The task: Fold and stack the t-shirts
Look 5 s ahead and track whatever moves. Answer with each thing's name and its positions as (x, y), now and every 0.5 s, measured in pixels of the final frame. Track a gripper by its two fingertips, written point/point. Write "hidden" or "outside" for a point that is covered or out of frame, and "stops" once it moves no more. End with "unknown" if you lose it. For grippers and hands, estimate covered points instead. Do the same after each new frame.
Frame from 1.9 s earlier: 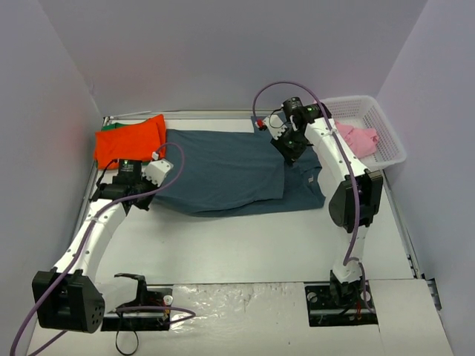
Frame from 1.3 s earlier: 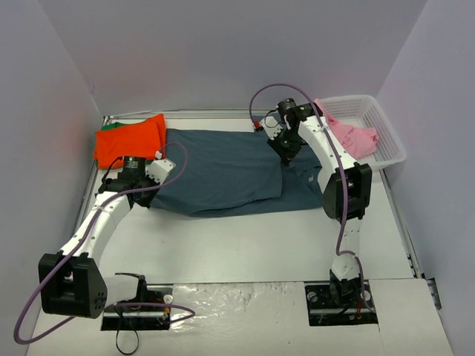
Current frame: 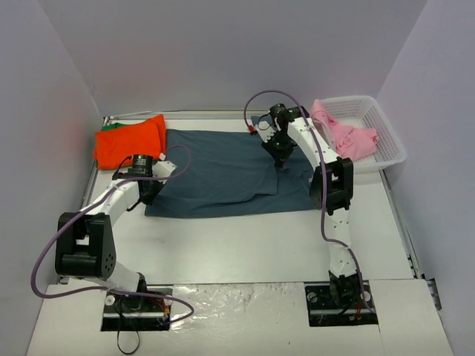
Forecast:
left gripper: (149, 205)/(151, 203) (149, 205)/(151, 202) (150, 204)/(154, 200) (140, 199)/(149, 186) (130, 201)/(142, 180) (126, 213)/(139, 185) (129, 214)/(141, 185) (133, 213)/(144, 185) (135, 210)/(145, 182) (137, 207)/(147, 180) (138, 207)/(148, 179)
right gripper: (280, 168)/(283, 167) (279, 168)/(282, 167) (276, 168)/(282, 166) (275, 167)/(289, 158) (276, 169)/(296, 154) (275, 174)/(299, 156) (278, 177)/(302, 160) (279, 180)/(303, 165) (272, 192)/(294, 176) (265, 204)/(284, 188) (266, 208)/(280, 194)

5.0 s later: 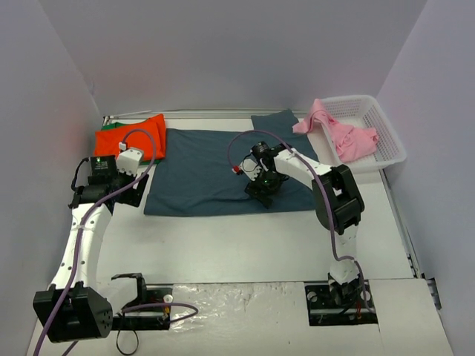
left gripper: (138, 207)/(148, 179) (138, 207)/(149, 179) (139, 205)/(150, 176) (140, 201)/(151, 172) stops
right gripper: (266, 208)/(280, 194) (269, 200)/(278, 192) (270, 197)/(279, 189) (271, 197)/(279, 190) (271, 197)/(279, 190) (272, 196)/(280, 189) (273, 193)/(280, 187) (274, 189)/(279, 184) (271, 188)/(279, 182) (273, 195)/(280, 189) (273, 197)/(279, 191)

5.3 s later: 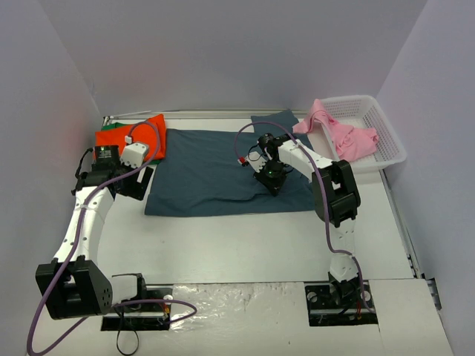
left gripper: (142, 200)/(154, 171) (142, 200)/(154, 171) (142, 201)/(154, 171) (142, 202)/(154, 172) (142, 202)/(154, 173) (142, 202)/(154, 173) (142, 202)/(154, 173) (142, 205)/(154, 176) (142, 208)/(155, 181) (143, 212)/(158, 186) (146, 217)/(164, 191)
right gripper: (274, 197)/(278, 194) (273, 188)/(276, 185) (266, 179)/(269, 177) (256, 178)/(259, 175) (251, 177)/(254, 174) (249, 176)/(252, 174) (245, 177)/(251, 174) (257, 176)/(265, 172) (276, 173)/(284, 171) (296, 179)/(304, 177) (310, 200)/(321, 195)

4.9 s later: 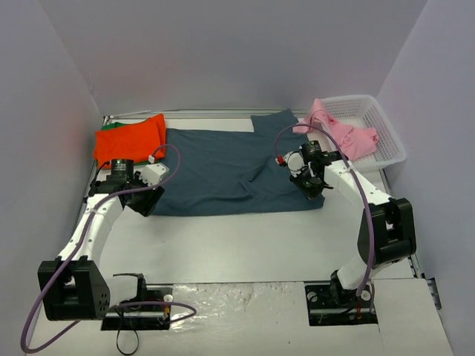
left gripper: (146, 217)/(164, 191) (146, 217)/(165, 191) (146, 217)/(165, 191) (149, 217)/(168, 192) (149, 222)/(168, 199) (150, 223)/(167, 202) (146, 220)/(151, 215) (145, 219)/(148, 217) (143, 219)/(146, 217) (140, 220)/(143, 217) (146, 225)/(158, 214)
right gripper: (310, 200)/(321, 194) (312, 202)/(323, 197) (317, 208)/(323, 205) (319, 207)/(322, 206) (319, 207)/(322, 205) (319, 207)/(322, 205) (319, 207)/(322, 205) (319, 207)/(322, 206) (321, 210)/(324, 209) (324, 214)/(327, 213) (324, 214)/(327, 213)

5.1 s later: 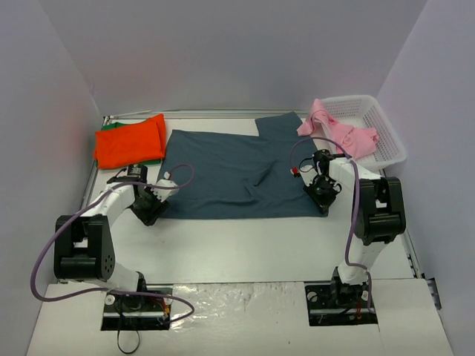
dark blue t-shirt: (241, 174) (241, 174) (241, 174) (241, 178) (240, 185) (242, 190) (243, 195) stops
left gripper: (148, 226)/(162, 214) (150, 220)/(157, 216) (148, 217)/(152, 214) (143, 222)/(146, 220) (138, 232)/(141, 230) (137, 237)/(141, 235) (138, 246)/(147, 246) (136, 235)/(148, 234) (148, 214)/(157, 212) (150, 215)/(160, 212) (151, 217)/(160, 215)
right gripper: (324, 214)/(327, 213) (324, 214)/(327, 213) (324, 214)/(327, 213) (326, 218)/(329, 216) (329, 221)/(332, 219) (332, 227)/(335, 226) (331, 231)/(338, 227) (326, 213)/(334, 208) (318, 214)/(326, 209) (314, 220)/(322, 214) (314, 220)/(321, 216)

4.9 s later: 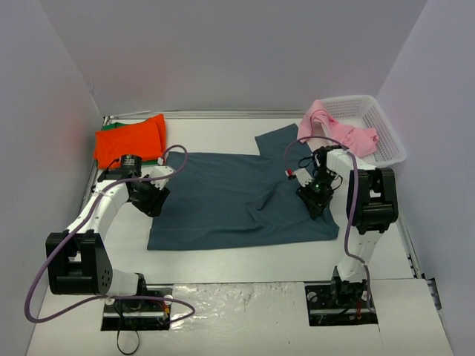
left gripper: (151, 217)/(160, 215) (151, 217)/(160, 215) (153, 220)/(160, 218) (155, 222)/(161, 222) (155, 232)/(162, 229) (154, 232)/(158, 230) (153, 231)/(157, 230) (151, 231)/(155, 229) (152, 233)/(157, 231) (148, 217)/(157, 215) (143, 183)/(152, 178)
right gripper: (313, 220)/(321, 215) (315, 220)/(319, 217) (316, 219)/(320, 217) (318, 218)/(321, 217) (317, 218)/(320, 217) (317, 219)/(320, 217) (317, 219)/(320, 218) (319, 221)/(322, 220) (320, 222)/(325, 219) (314, 212)/(329, 203) (308, 175)/(332, 162)

